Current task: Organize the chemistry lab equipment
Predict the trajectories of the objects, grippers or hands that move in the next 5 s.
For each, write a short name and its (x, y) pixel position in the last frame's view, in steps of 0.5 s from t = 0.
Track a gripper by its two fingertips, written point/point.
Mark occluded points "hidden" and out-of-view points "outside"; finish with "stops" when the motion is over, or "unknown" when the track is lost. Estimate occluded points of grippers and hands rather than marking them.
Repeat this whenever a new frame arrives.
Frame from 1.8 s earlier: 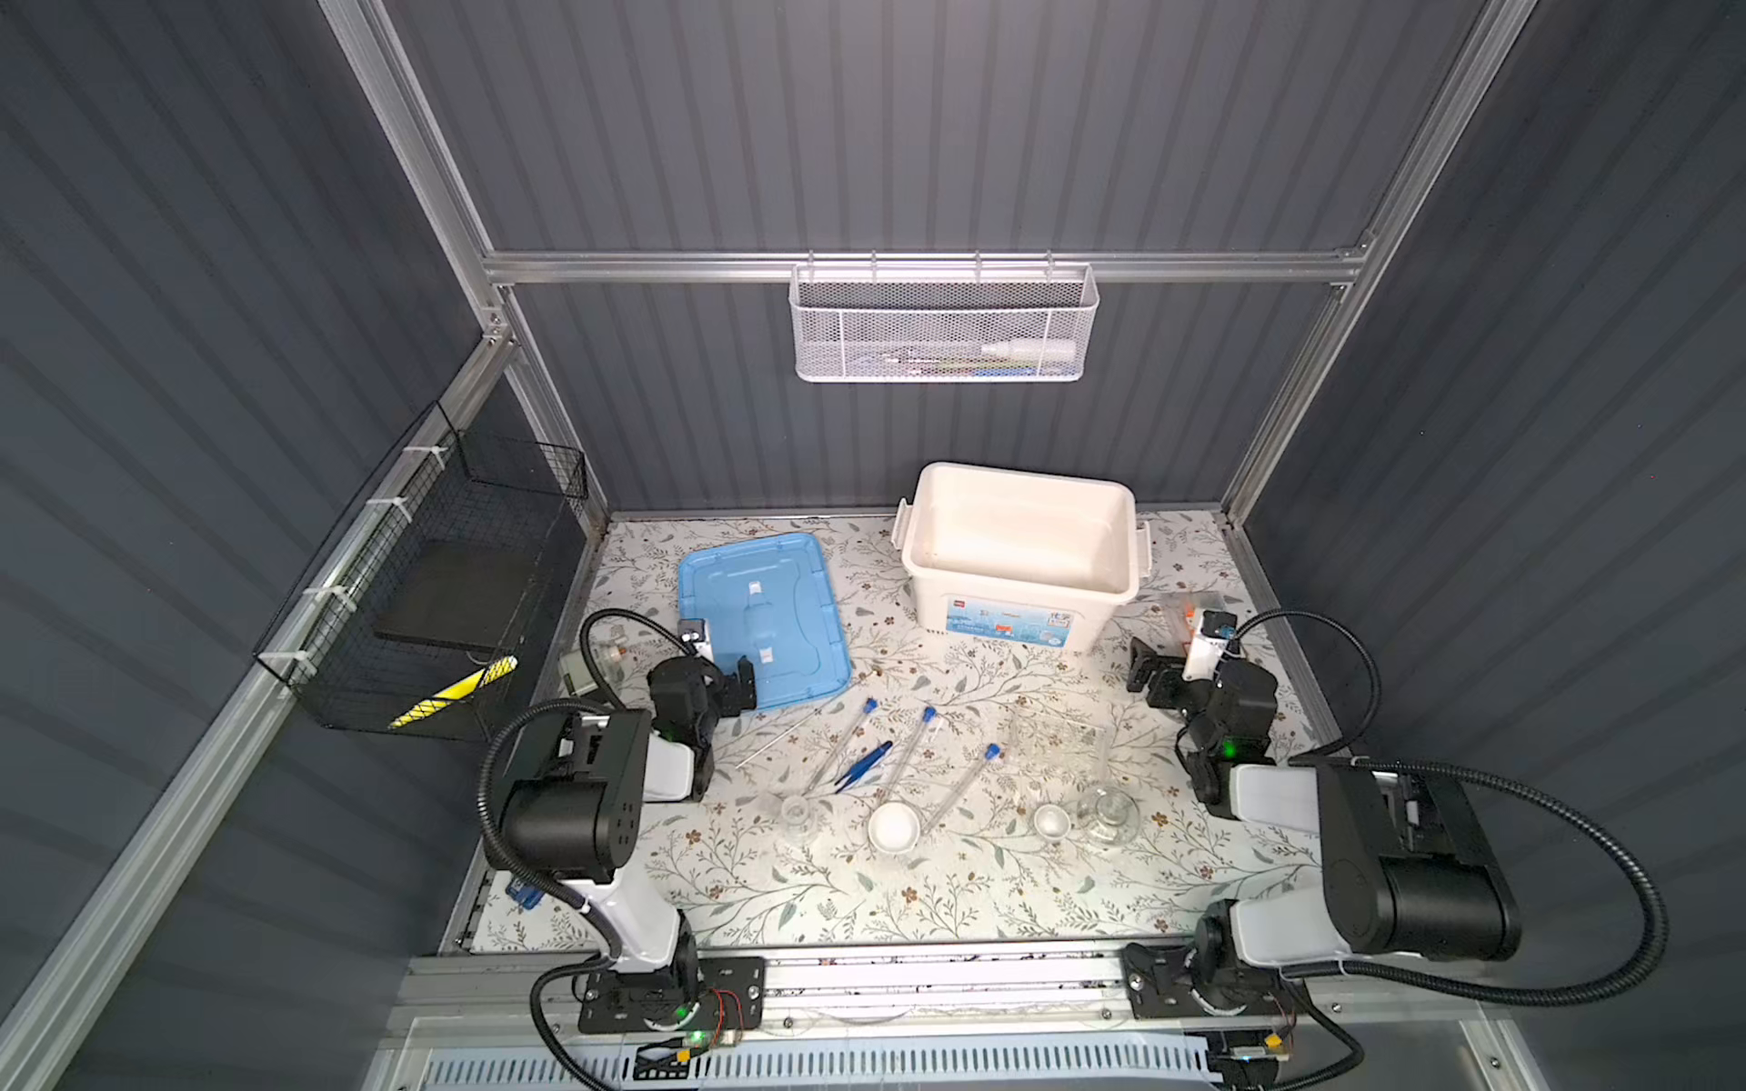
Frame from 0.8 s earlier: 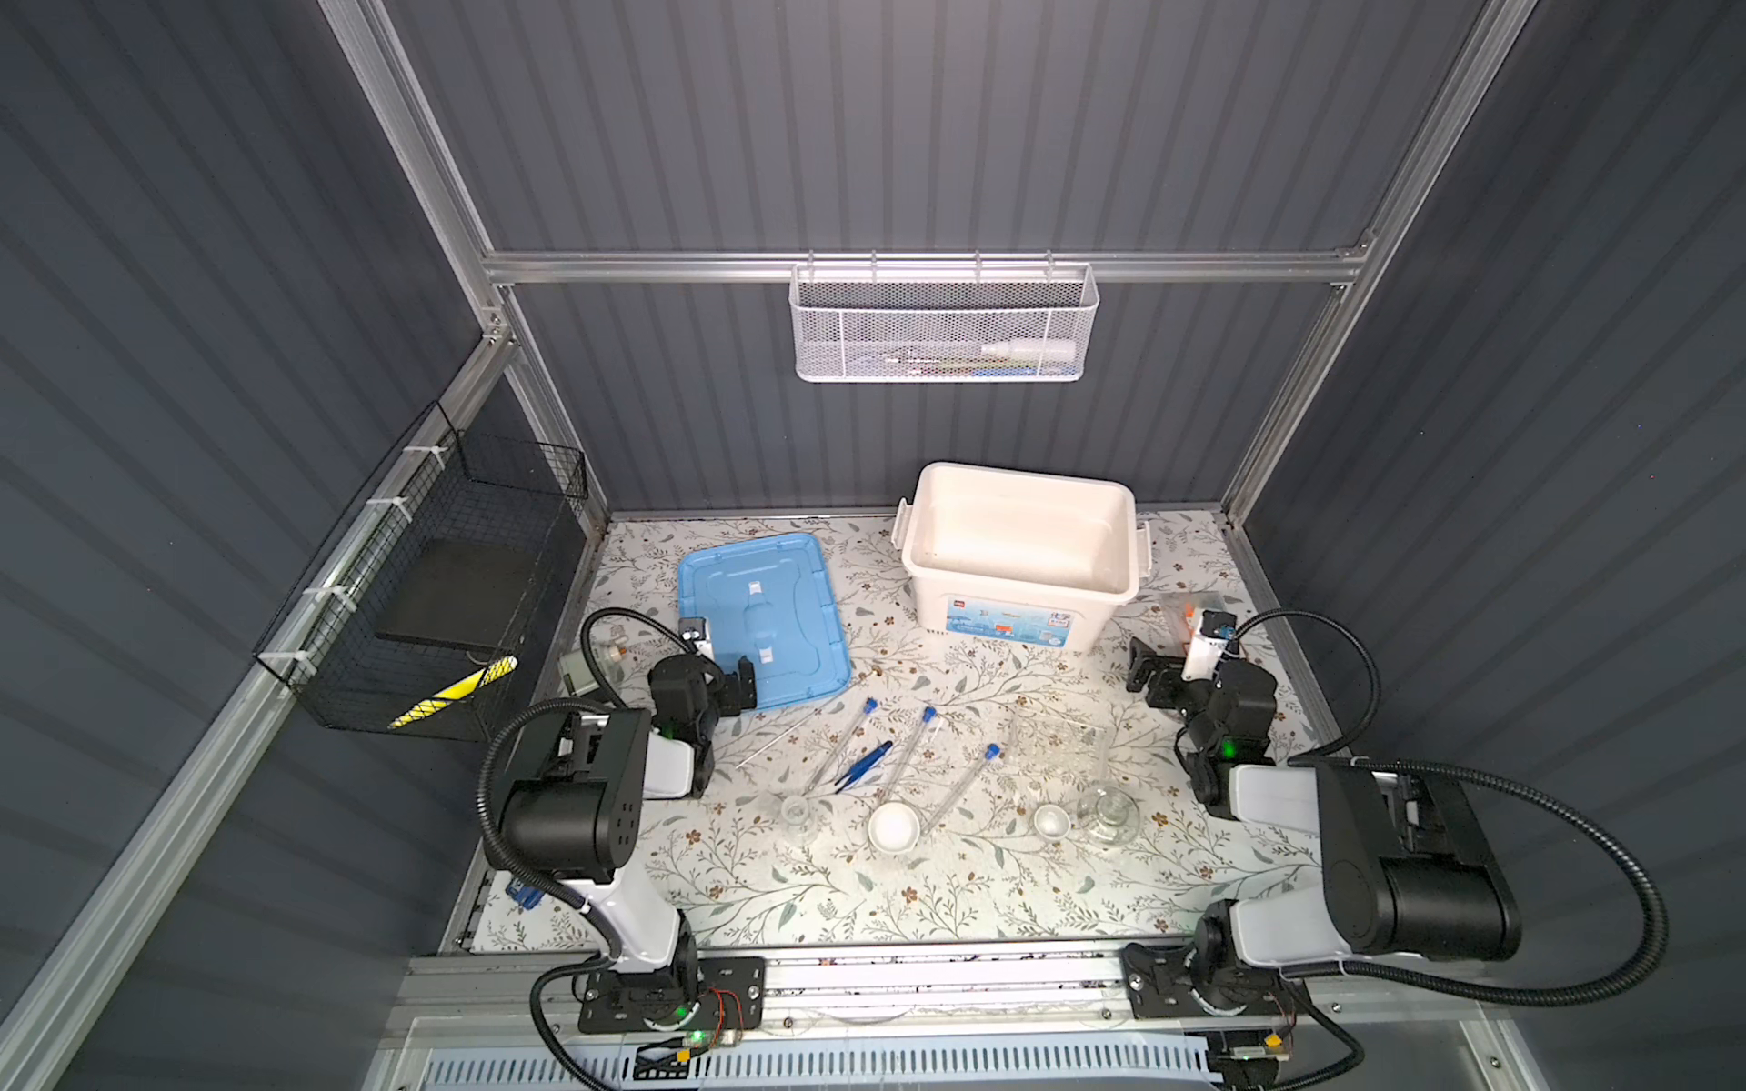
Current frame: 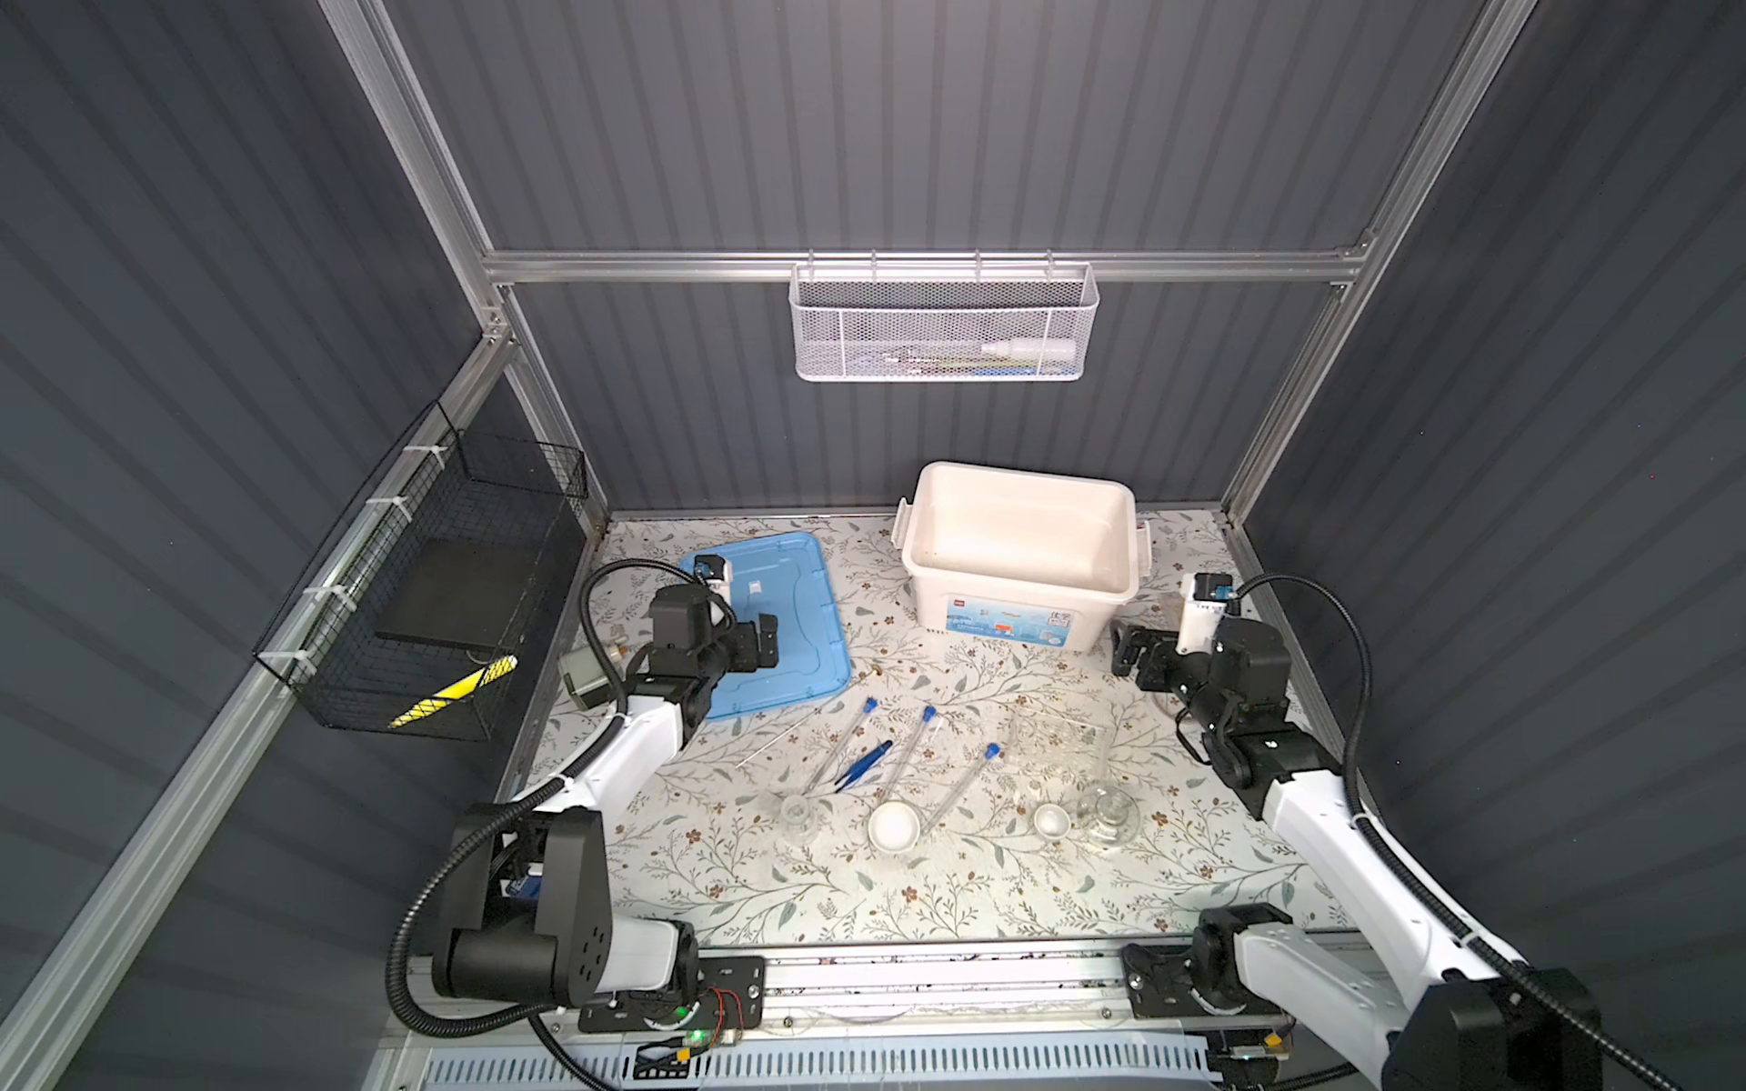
blue-capped test tube: (840, 745) (840, 745) (840, 745) (840, 745) (840, 745) (840, 745) (840, 743) (840, 738) (848, 714) (884, 681) (925, 683)
left gripper: (767, 619)/(772, 652) (790, 668)/(809, 687) (809, 712)/(835, 724) (819, 732)/(846, 742) (825, 738)/(850, 748) (829, 742)/(848, 751) (832, 744)/(845, 752) (832, 740)/(843, 746) (837, 719)/(848, 725) (871, 692)/(881, 697) (907, 701)/(918, 706)
right gripper: (1116, 625)/(1116, 666) (1085, 642)/(1089, 681) (1064, 649)/(1071, 687) (1060, 652)/(1065, 692) (1061, 656)/(1064, 697) (1059, 660)/(1062, 701) (1057, 663)/(1060, 704) (1047, 665)/(1054, 704) (1025, 661)/(1038, 696) (998, 655)/(1019, 685) (981, 646)/(1007, 676)

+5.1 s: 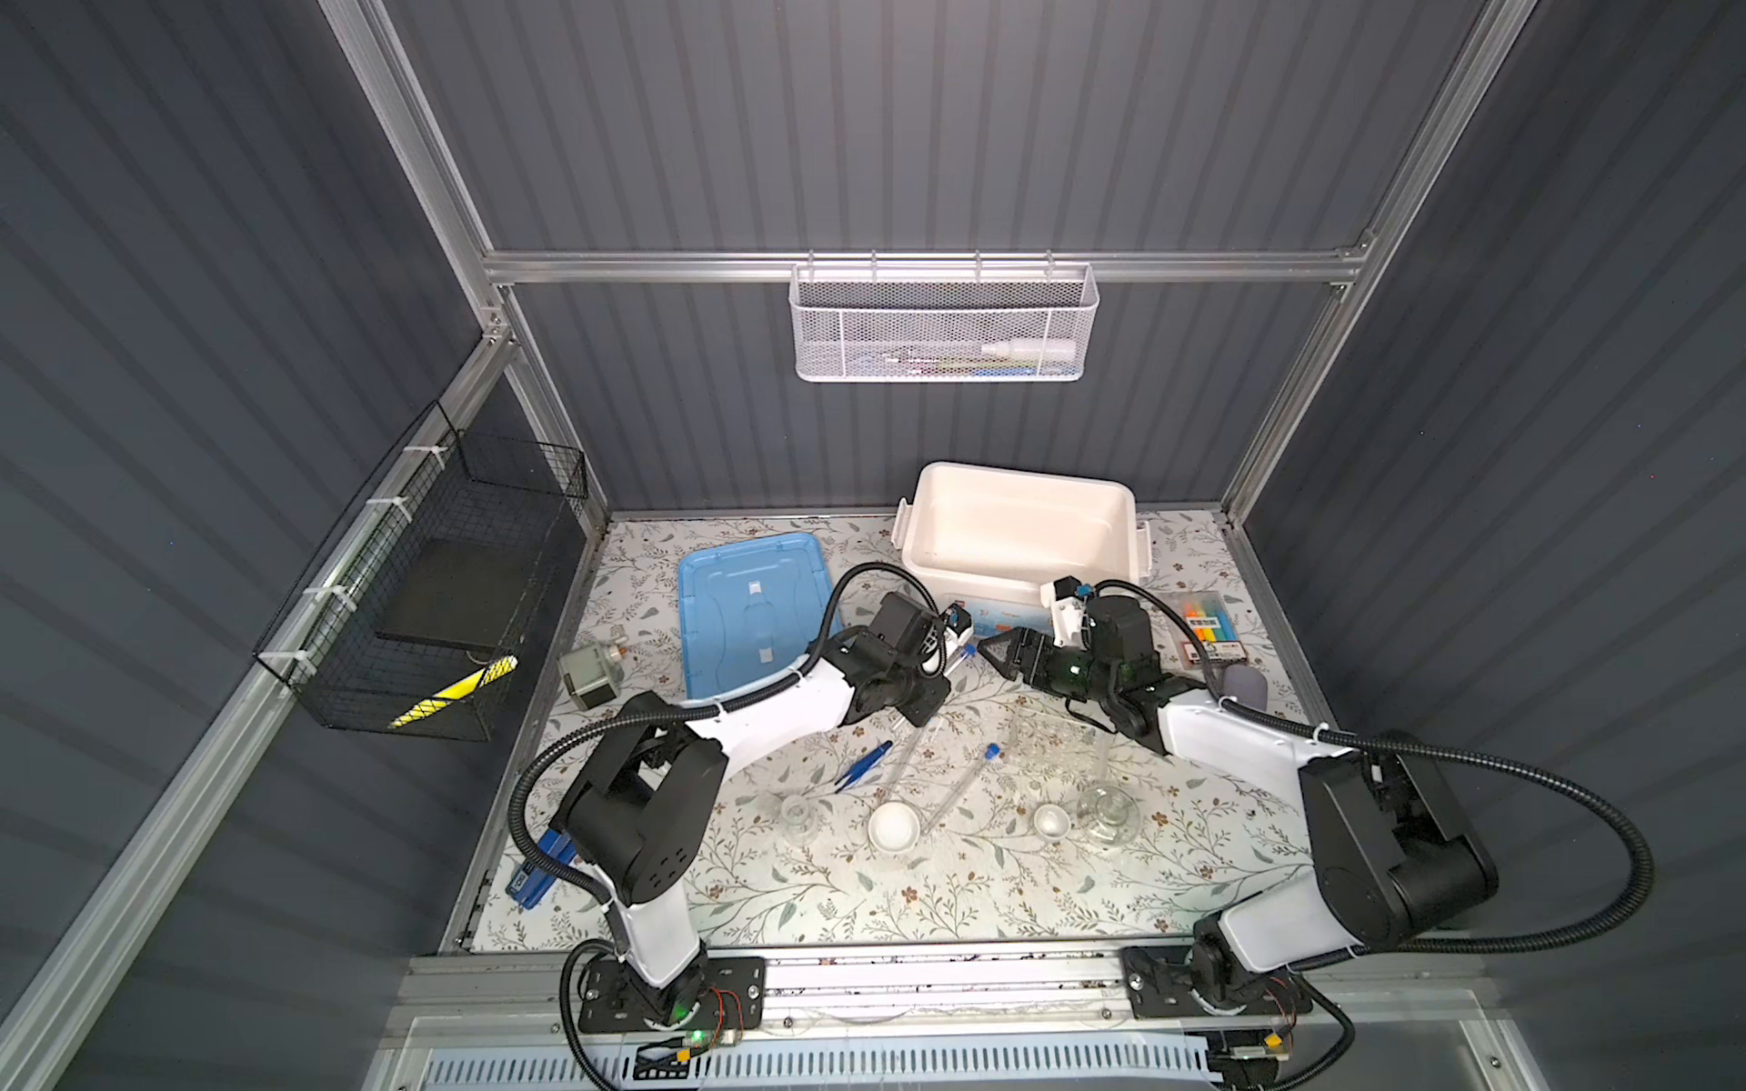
blue-capped test tube: (936, 685) (955, 690) (958, 690) (958, 690) (958, 690) (966, 689) (980, 686) (998, 689) (1020, 698) (1042, 708) (1039, 709)
left gripper: (917, 704)/(927, 709) (930, 709)/(941, 715) (933, 709)/(944, 715) (933, 709)/(944, 715) (933, 709)/(946, 716) stops
right gripper: (977, 644)/(1004, 674) (979, 646)/(1004, 674) (982, 649)/(999, 668) (984, 653)/(995, 664) (985, 655)/(993, 663) (990, 652)/(998, 660) (999, 646)/(1005, 655) (1011, 651)/(1018, 658) (1027, 667)/(1036, 672) (1043, 682)/(1053, 685) (1039, 685)/(1050, 687)

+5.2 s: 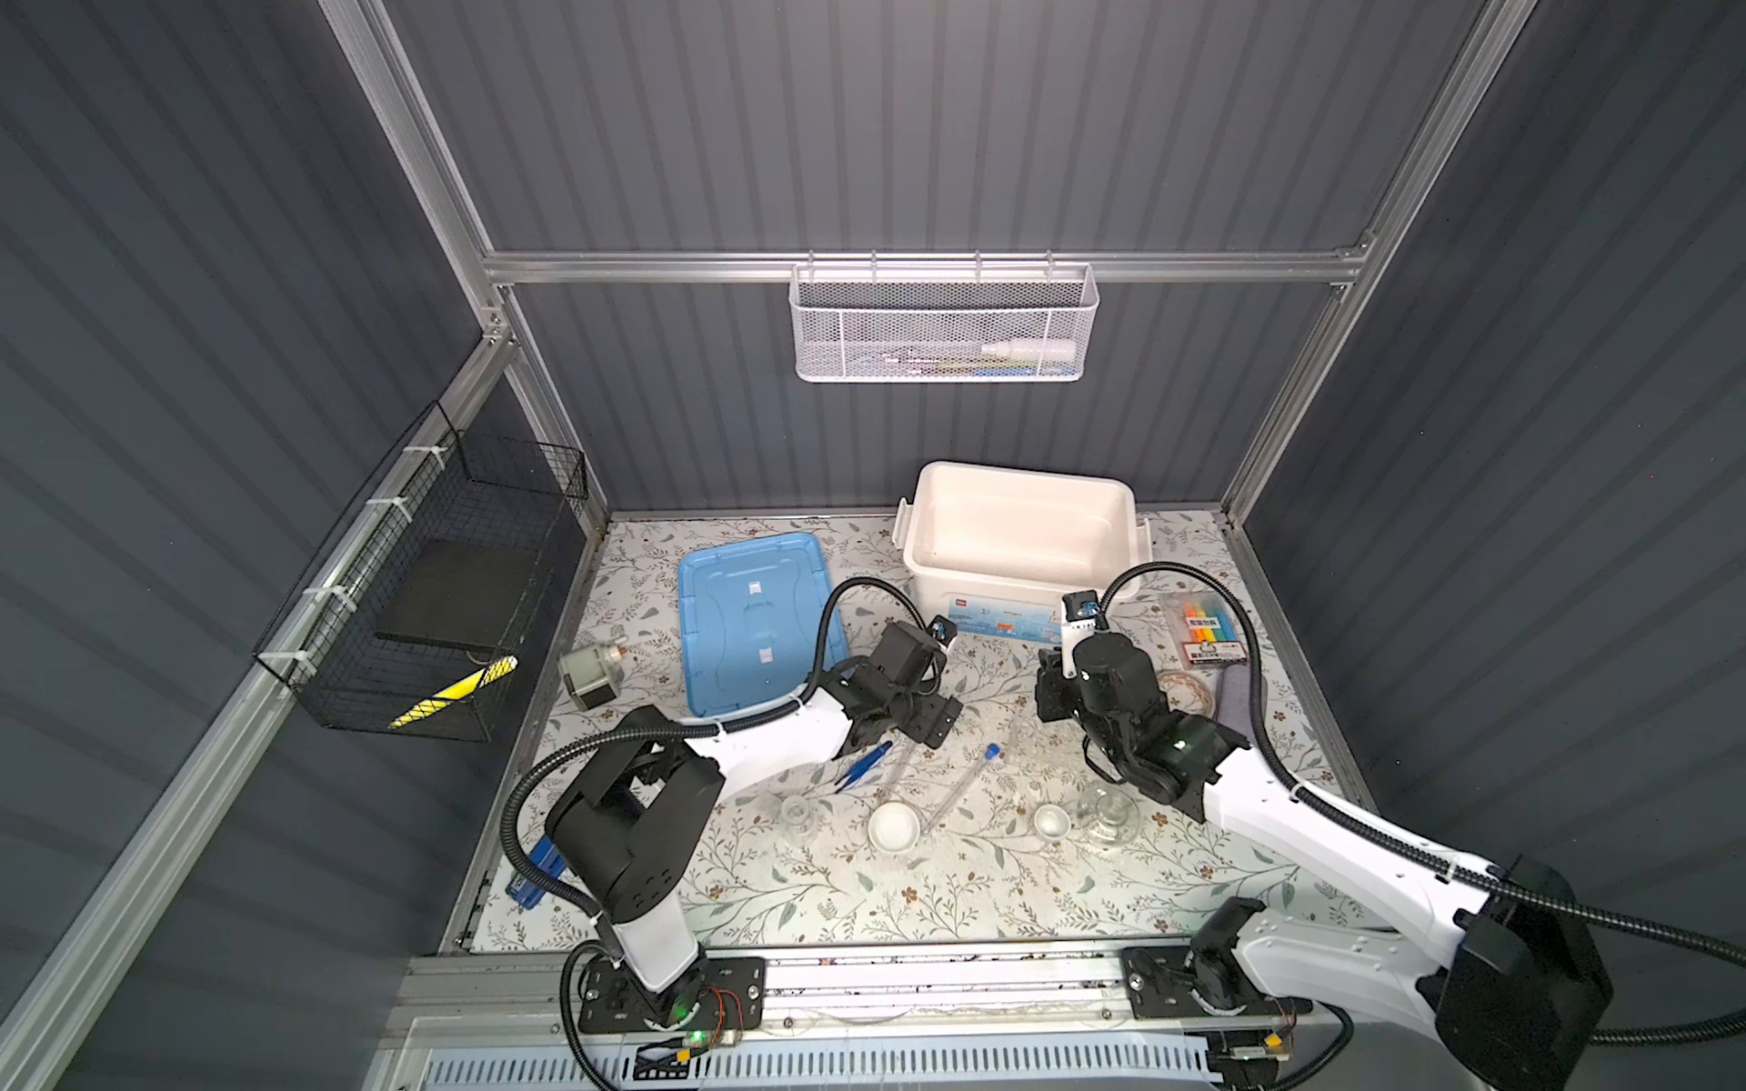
left gripper: (922, 706)/(952, 728) (922, 706)/(952, 728) (920, 710)/(950, 731) (918, 714)/(948, 734) (915, 719)/(945, 738) (908, 726)/(938, 746) (900, 735)/(930, 753) (894, 745)/(924, 762) (895, 754)/(920, 768) stops
right gripper: (1037, 685)/(1048, 687) (1037, 687)/(1048, 690) (1036, 690)/(1047, 693) (1035, 693)/(1046, 696) (1032, 694)/(1046, 697) (1025, 685)/(1054, 693) (1021, 676)/(1060, 688) (1024, 671)/(1062, 685) (1028, 670)/(1067, 683) (1036, 665)/(1073, 679) (1045, 660)/(1080, 674)

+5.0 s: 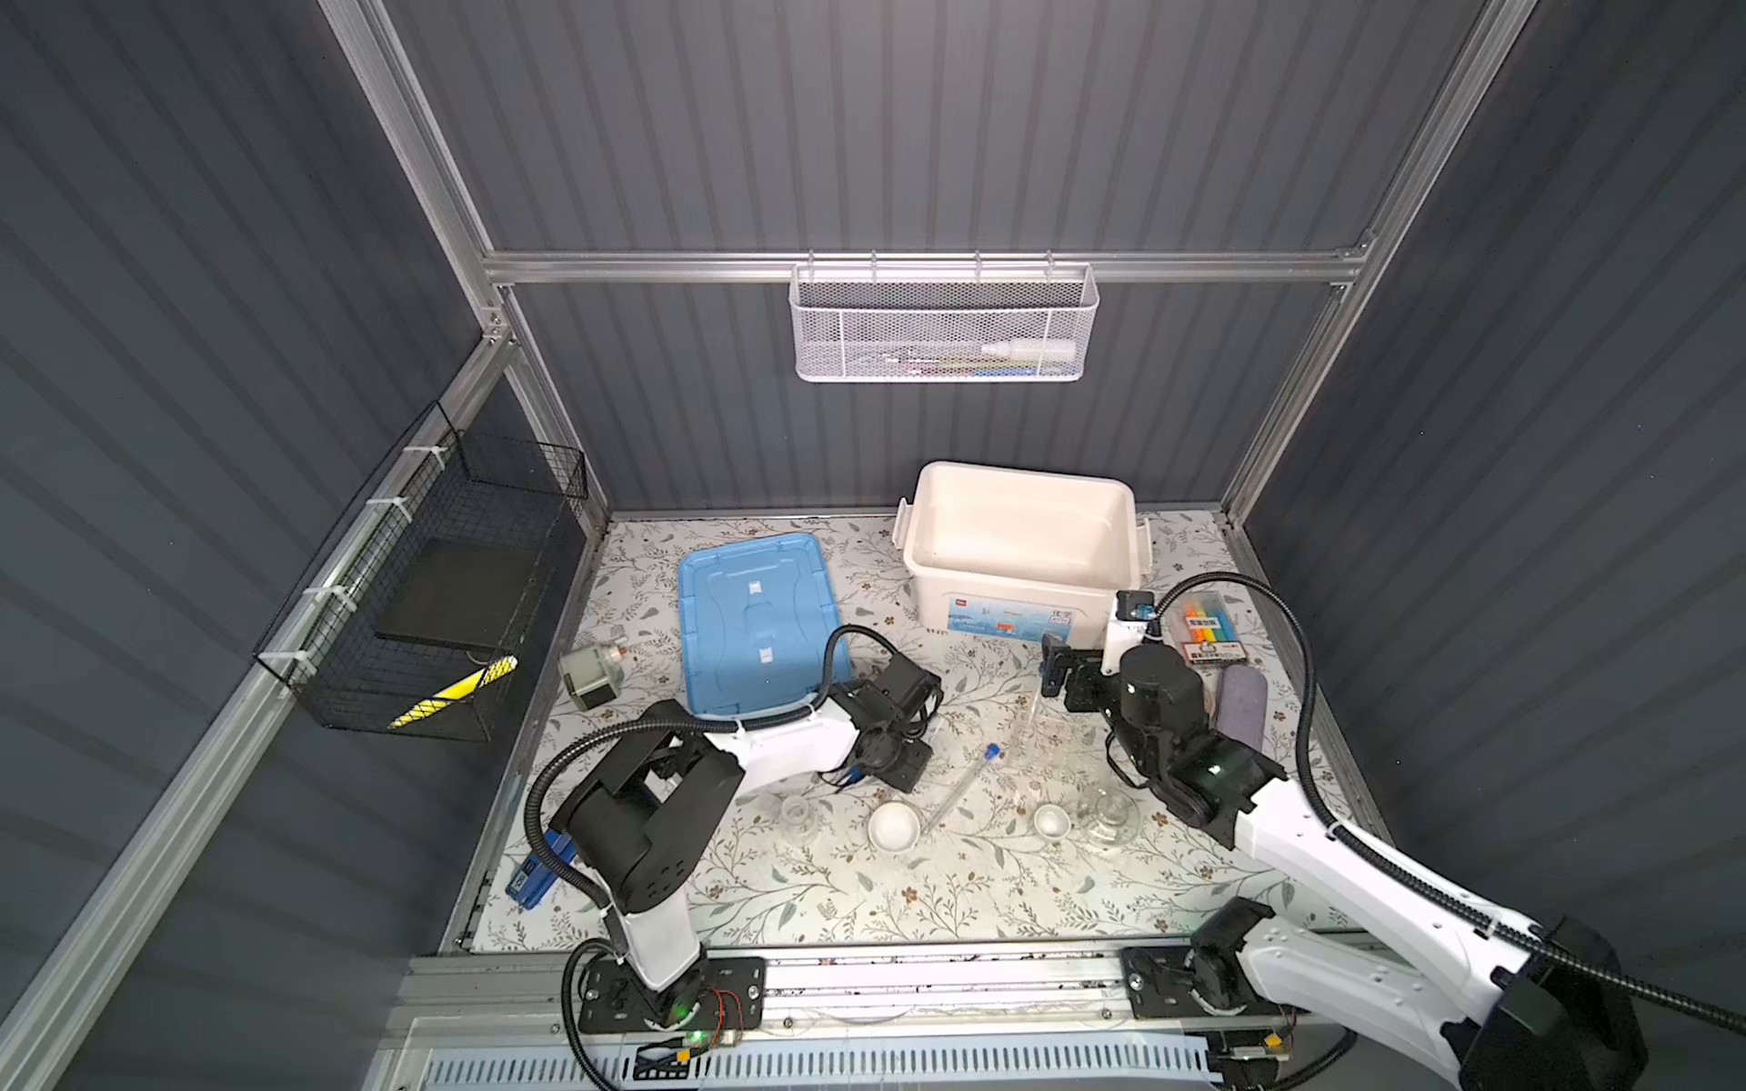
blue-capped test tube: (908, 756) (917, 753) (924, 738) (941, 687) (959, 661) (971, 649) (974, 649) (974, 649) (976, 649) (987, 640) (1022, 631)
left gripper: (900, 764)/(911, 769) (906, 761)/(917, 766) (910, 750)/(921, 756) (922, 712)/(933, 717) (934, 695)/(945, 700) (944, 685)/(955, 690) (944, 687)/(955, 693) (944, 686)/(957, 693) (945, 678)/(969, 690) (949, 666)/(989, 686) (951, 669)/(992, 687)
right gripper: (1045, 660)/(1080, 674) (1069, 641)/(1086, 676) (1056, 641)/(1072, 682) (1037, 619)/(1050, 663) (1011, 605)/(1035, 642) (999, 603)/(1023, 630) (996, 606)/(1012, 625) (997, 608)/(1006, 618) (1000, 608)/(1006, 616) (1013, 598)/(1018, 607) (1048, 586)/(1054, 594)

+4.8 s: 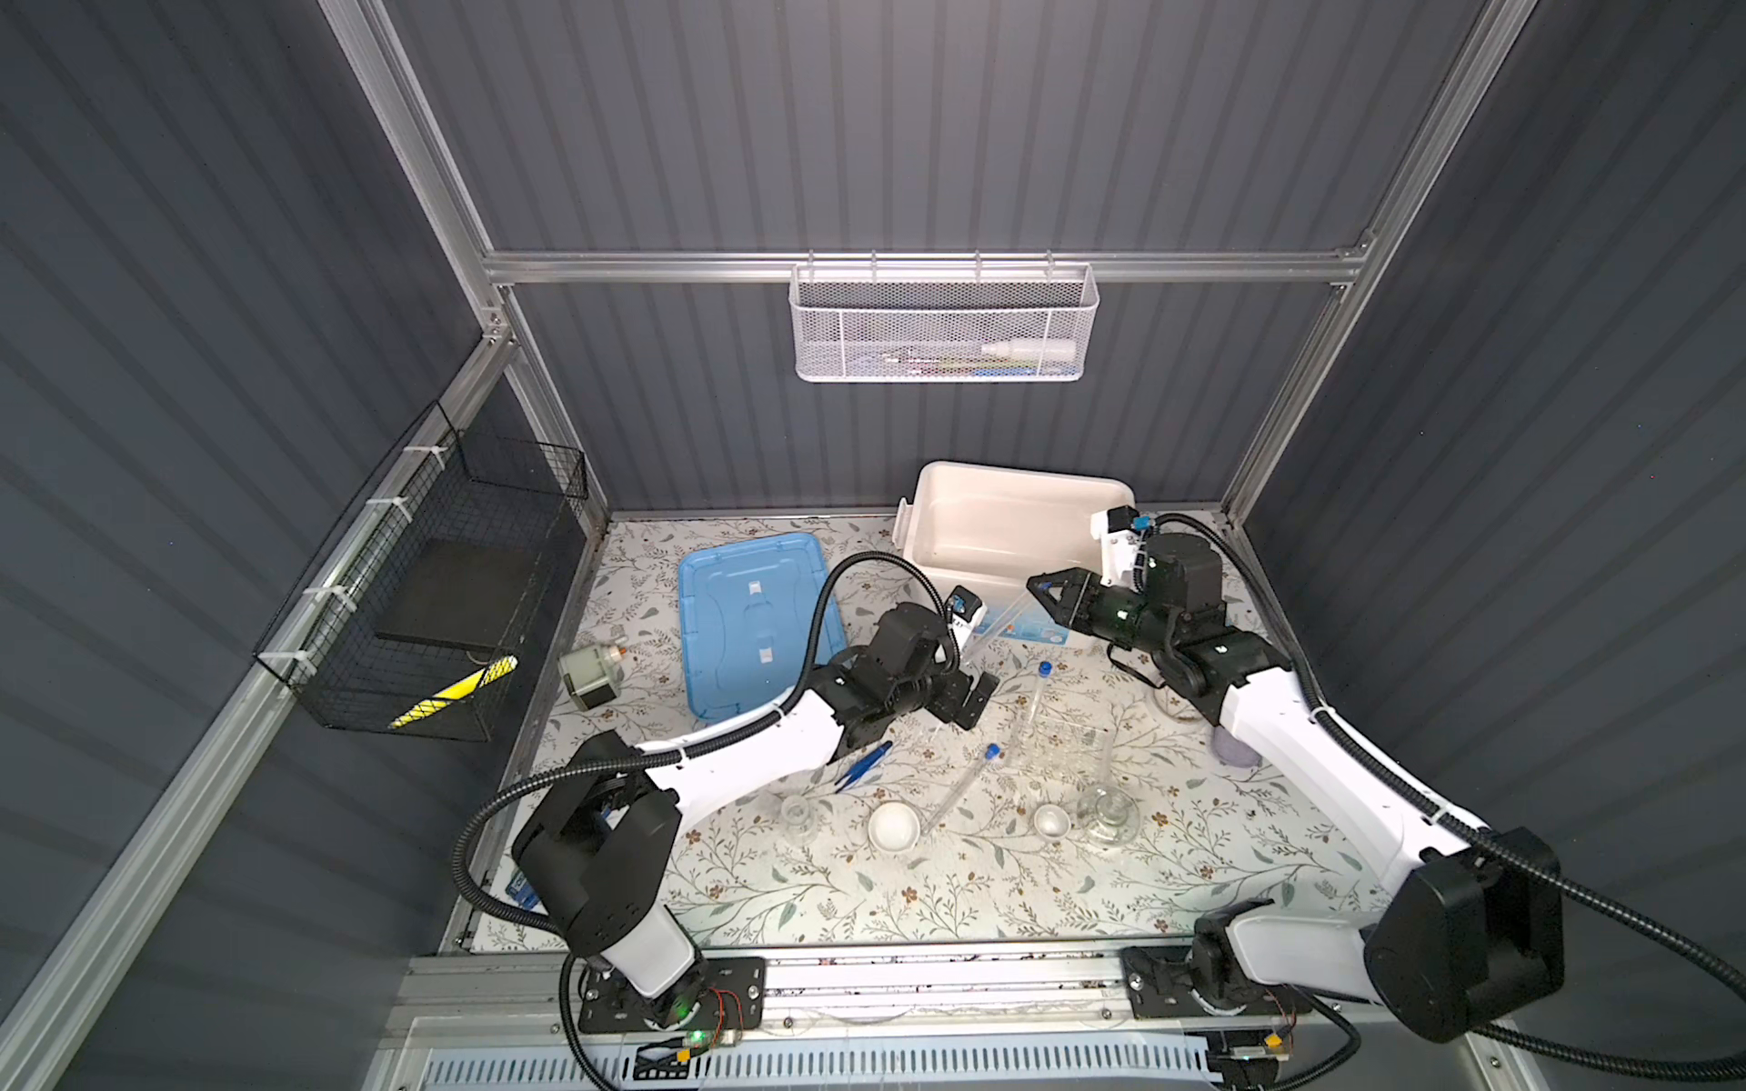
blue-capped test tube: (1001, 625) (1054, 641) (1081, 673) (1089, 699) (1077, 706) (1069, 710) stops
left gripper: (952, 668)/(993, 687) (950, 671)/(991, 687) (949, 674)/(990, 690) (949, 677)/(990, 693) (947, 679)/(988, 695) (946, 680)/(987, 697) (944, 685)/(982, 704) (944, 687)/(982, 704) (944, 687)/(982, 704) (938, 696)/(977, 715) (940, 731)/(977, 750)
right gripper: (1029, 581)/(1034, 589) (1076, 595)/(1084, 601) (1094, 636)/(1103, 640) (1094, 670)/(1105, 672) (1080, 680)/(1091, 683) (1072, 685)/(1083, 688) (1069, 691)/(1080, 694) (1064, 698)/(1075, 701) (1064, 701)/(1075, 704) (1058, 696)/(1083, 701) (1065, 685)/(1097, 694)

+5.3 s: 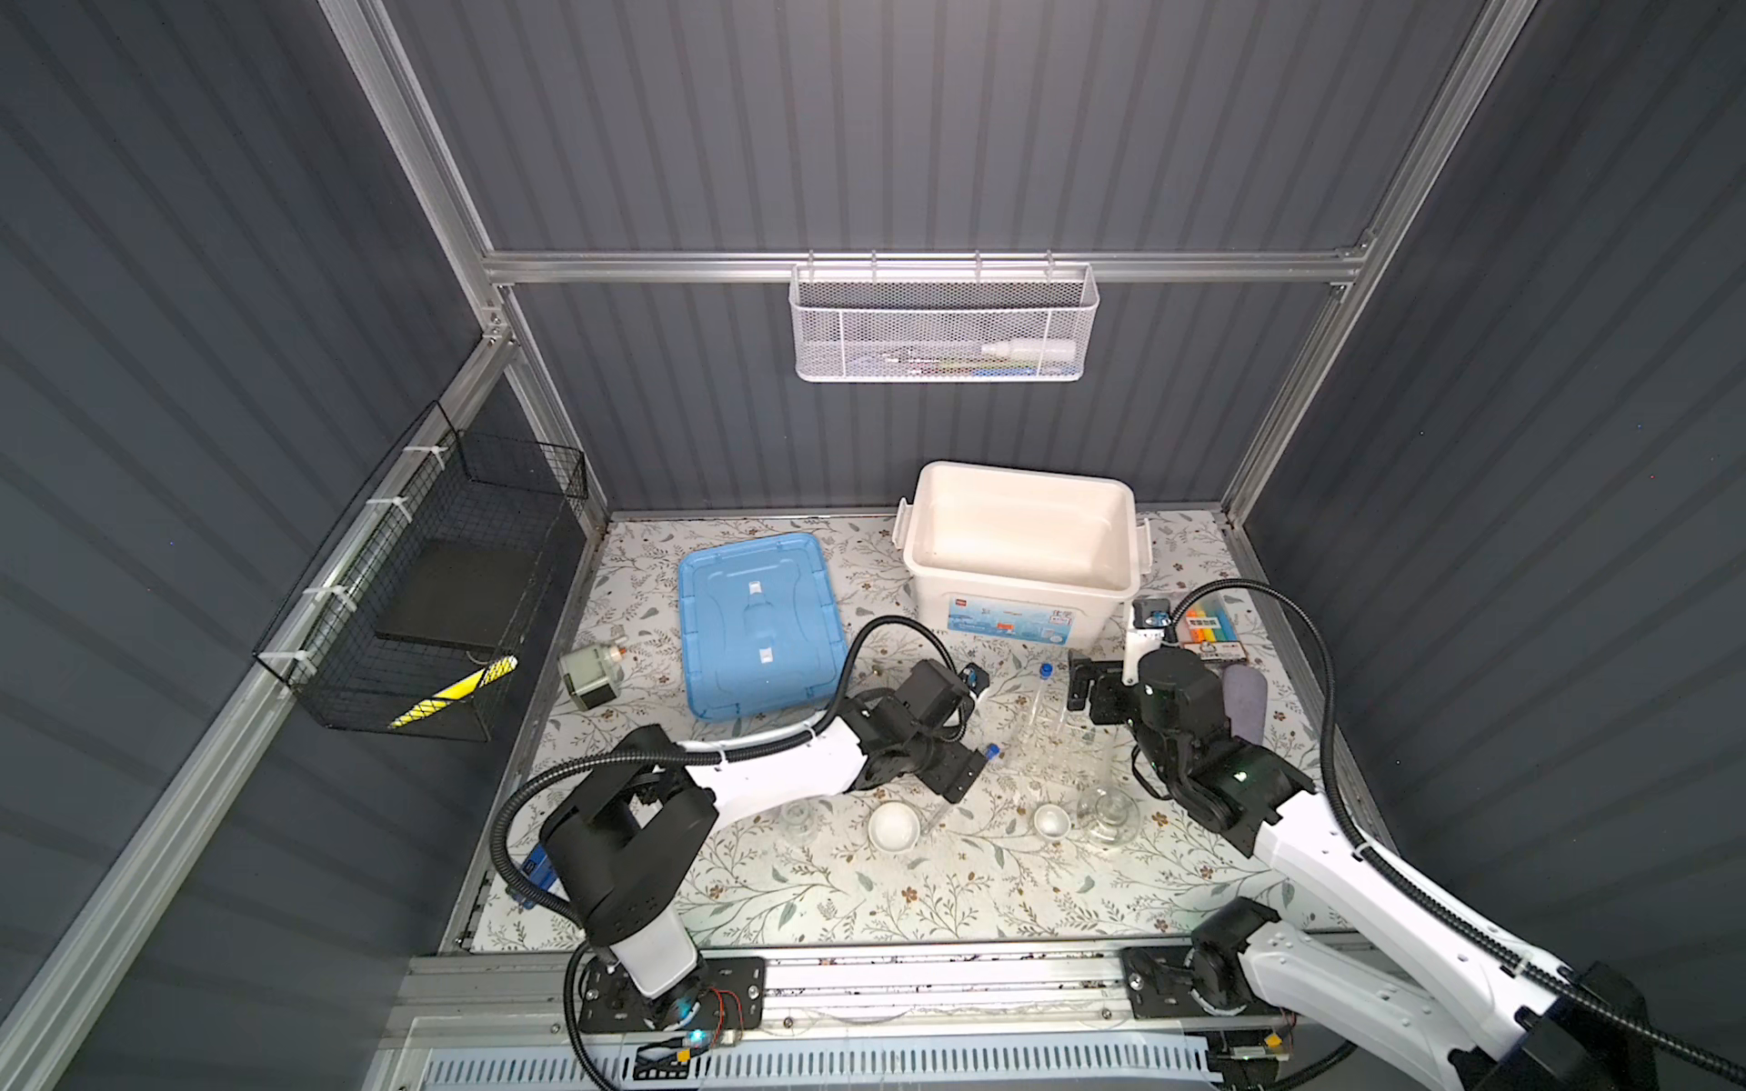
blue-capped test tube: (960, 788) (960, 788) (958, 787) (957, 782) (961, 774) (970, 749) (984, 708) (992, 679) stops
left gripper: (941, 753)/(977, 772) (941, 775)/(972, 792) (940, 787)/(962, 801) (945, 788)/(956, 796) (948, 781)/(959, 789) (954, 764)/(965, 771) (964, 736)/(975, 742) (970, 716)/(980, 721) stops
right gripper: (1069, 679)/(1105, 690) (1077, 669)/(1109, 687) (1081, 662)/(1110, 685) (1082, 658)/(1106, 686) (1079, 652)/(1097, 689) (1070, 638)/(1084, 682) (1057, 614)/(1075, 658) (1043, 600)/(1068, 635) (1028, 607)/(1054, 632) (1022, 616)/(1044, 636) (1020, 619)/(1039, 636)

